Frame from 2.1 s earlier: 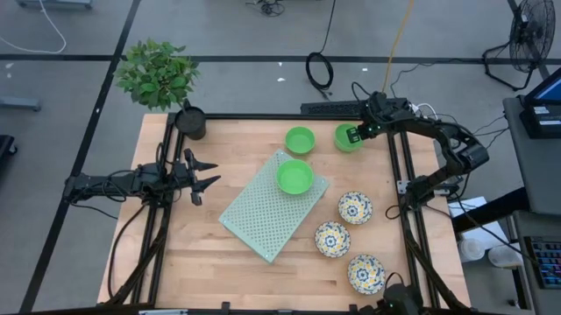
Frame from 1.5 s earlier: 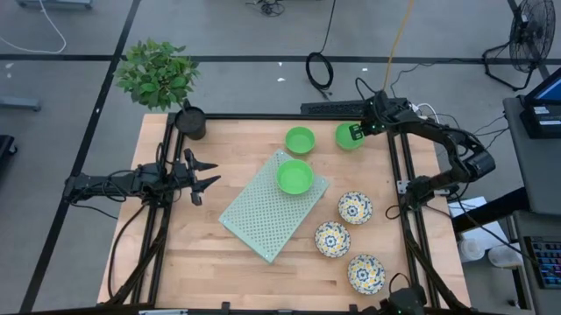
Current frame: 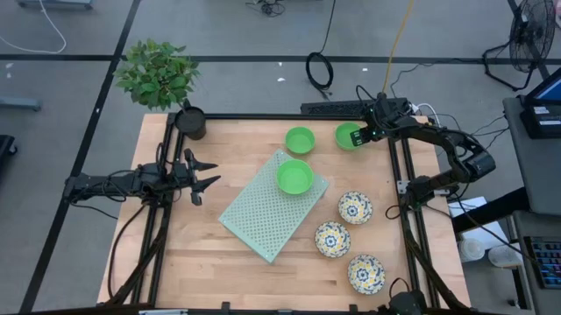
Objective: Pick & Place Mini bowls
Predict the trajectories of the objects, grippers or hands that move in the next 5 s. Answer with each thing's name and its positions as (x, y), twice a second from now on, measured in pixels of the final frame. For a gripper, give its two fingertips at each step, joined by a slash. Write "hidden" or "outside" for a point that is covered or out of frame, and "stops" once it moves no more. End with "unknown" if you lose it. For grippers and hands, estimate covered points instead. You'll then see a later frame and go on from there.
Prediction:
green mini bowl: (349, 136) (350, 136) (353, 136) (354, 138) (350, 136) (338, 127) (324, 121) (311, 118) (299, 128) (292, 139) (286, 142)
robot's right gripper: (362, 134)/(366, 133) (362, 134)/(366, 133) (365, 136)/(368, 135) (365, 135)/(366, 134) (363, 129)/(363, 129) (349, 117)/(349, 117) (335, 108)/(335, 108) (322, 106)/(322, 106) (309, 114)/(309, 114) (300, 125)/(300, 125) (287, 132)/(287, 132)

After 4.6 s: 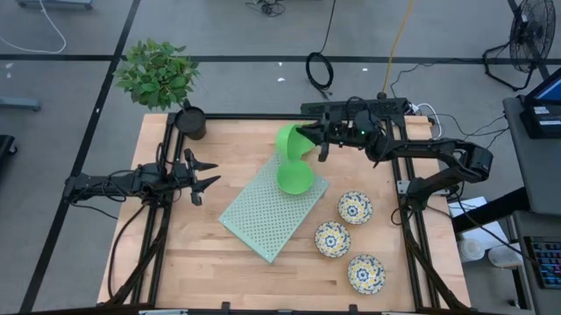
green mini bowl: (291, 142) (285, 142) (279, 143) (286, 156) (293, 167) (296, 172) stops
robot's right gripper: (297, 127)/(297, 127) (286, 131)/(286, 131) (286, 122)/(286, 122) (290, 141)/(290, 141) (295, 150)/(295, 150) (299, 154)/(299, 154) (299, 157)/(299, 157) (300, 156)/(300, 156) (299, 156)/(300, 155) (299, 158)/(300, 154) (289, 155)/(290, 147)

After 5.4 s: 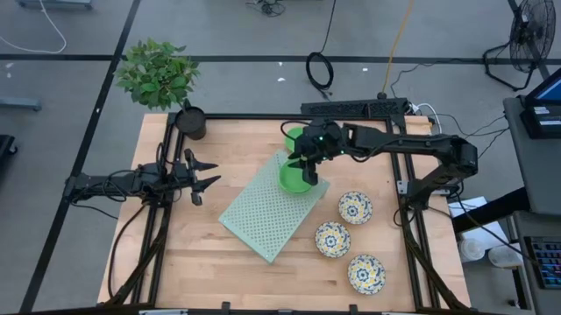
green mini bowl: (300, 140) (300, 140) (300, 140) (302, 140) (304, 140) (306, 140) (308, 140) (320, 142) (331, 146) stops
robot's right gripper: (289, 164)/(289, 157) (287, 159)/(287, 152) (311, 122)/(315, 116) (314, 129)/(321, 122) (310, 137)/(317, 130) (320, 138)/(327, 132) (314, 134)/(322, 128) (325, 146)/(333, 140) (342, 143)/(351, 137) stops

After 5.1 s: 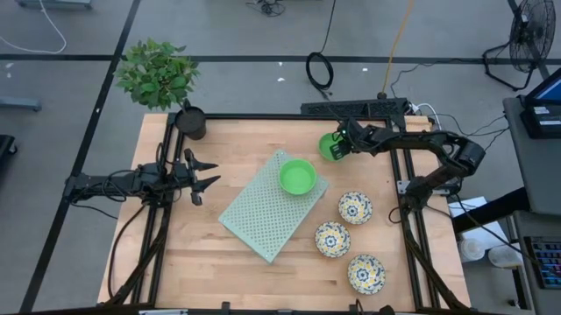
robot's right gripper: (342, 144)/(348, 141) (343, 143)/(347, 141) (344, 143)/(346, 141) (343, 142)/(344, 142) (343, 143)/(344, 142) (343, 143)/(344, 142) (340, 139)/(340, 139) (334, 131)/(335, 130) (333, 128)/(333, 128) (337, 131)/(344, 128) (336, 137)/(345, 133)

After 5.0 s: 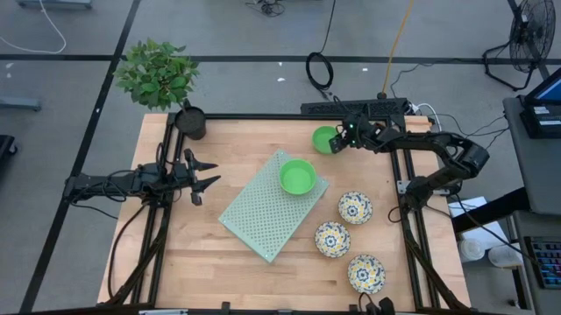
green mini bowl: (326, 140) (328, 141) (329, 141) (326, 140) (318, 134) (304, 123) (302, 143) (299, 164) (297, 176) stops
robot's right gripper: (336, 137)/(345, 133) (340, 140)/(346, 138) (339, 138)/(344, 136) (339, 139)/(339, 139) (327, 124)/(327, 124) (306, 109)/(306, 109) (294, 143)/(294, 143) (298, 157)/(298, 157) (299, 160)/(299, 160) stops

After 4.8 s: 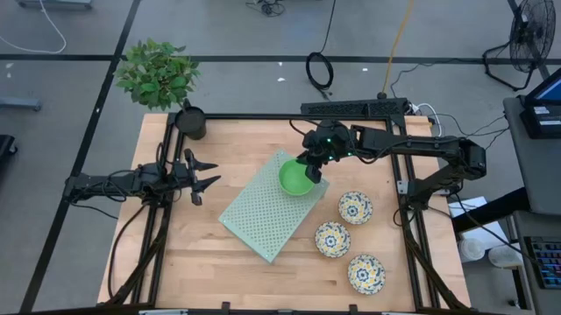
robot's right gripper: (297, 160)/(297, 158) (302, 157)/(304, 150) (335, 175)/(338, 168) (365, 185)/(371, 180) (366, 197)/(371, 192) (361, 202)/(366, 198) (358, 199)/(363, 195) (360, 204)/(364, 199) (363, 206)/(367, 202) (364, 202)/(368, 198) (363, 199)/(367, 194)

